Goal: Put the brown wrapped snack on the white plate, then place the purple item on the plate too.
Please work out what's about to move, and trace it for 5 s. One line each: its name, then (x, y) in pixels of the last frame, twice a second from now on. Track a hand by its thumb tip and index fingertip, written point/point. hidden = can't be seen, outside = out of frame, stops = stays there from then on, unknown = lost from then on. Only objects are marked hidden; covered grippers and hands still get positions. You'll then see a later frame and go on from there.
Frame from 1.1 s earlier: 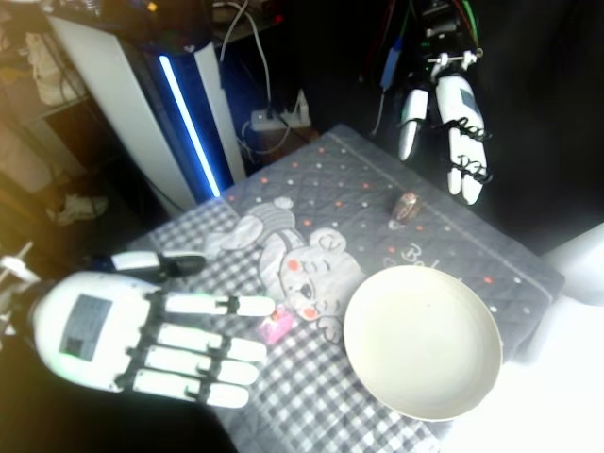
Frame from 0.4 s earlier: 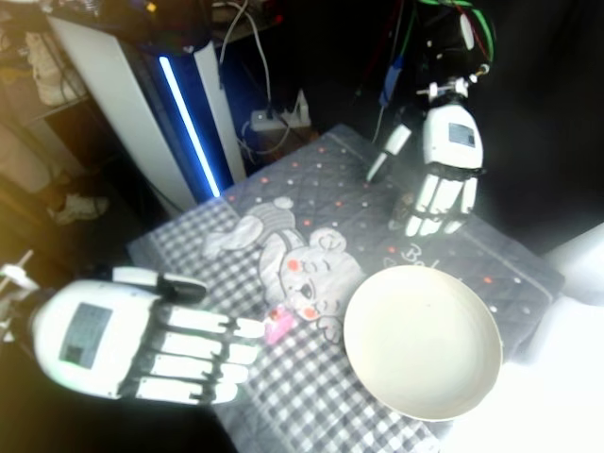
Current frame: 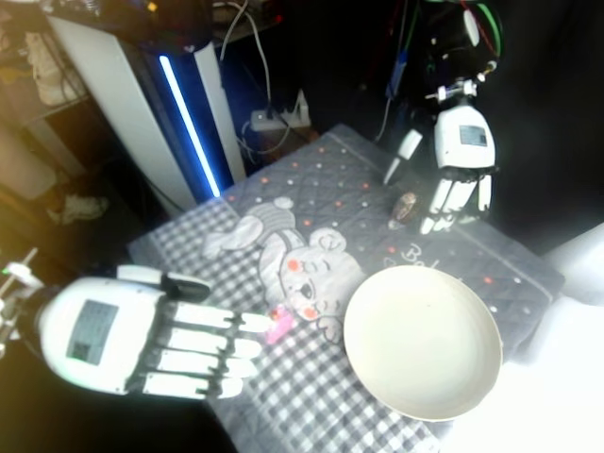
brown wrapped snack: (406, 208) (407, 207) (433, 237) (424, 286) (412, 303) (405, 305) (399, 308) stops
left robot hand: (210, 291)/(273, 324) (210, 289)/(273, 325) (214, 292)/(274, 331) (224, 293)/(285, 325) (234, 298)/(300, 322) (244, 305)/(315, 323) (253, 311)/(329, 324) (256, 311)/(327, 319) (259, 311)/(326, 315) (252, 321)/(320, 325) (244, 332)/(305, 341)
right robot hand: (385, 183)/(423, 232) (396, 196)/(422, 222) (417, 231)/(460, 255) (408, 247)/(476, 302) (392, 223)/(465, 285) (380, 189)/(446, 242) (369, 157)/(430, 204) (371, 155)/(431, 201) (373, 153)/(432, 198) (370, 150)/(429, 197) (368, 150)/(426, 196)

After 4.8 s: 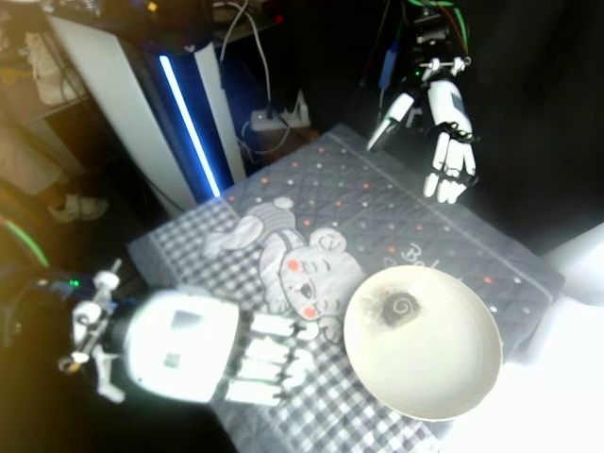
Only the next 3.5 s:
left robot hand: (247, 327)/(317, 330) (241, 338)/(293, 352) (240, 340)/(261, 353) (282, 328)/(312, 325) (412, 292)/(441, 287) (423, 297)/(515, 297) (323, 258)/(451, 243) (255, 253)/(319, 245)
right robot hand: (368, 149)/(427, 196) (369, 151)/(426, 196) (367, 152)/(424, 196) (363, 156)/(418, 204) (366, 157)/(419, 202) (364, 159)/(420, 207) (372, 136)/(442, 174) (374, 106)/(453, 126)

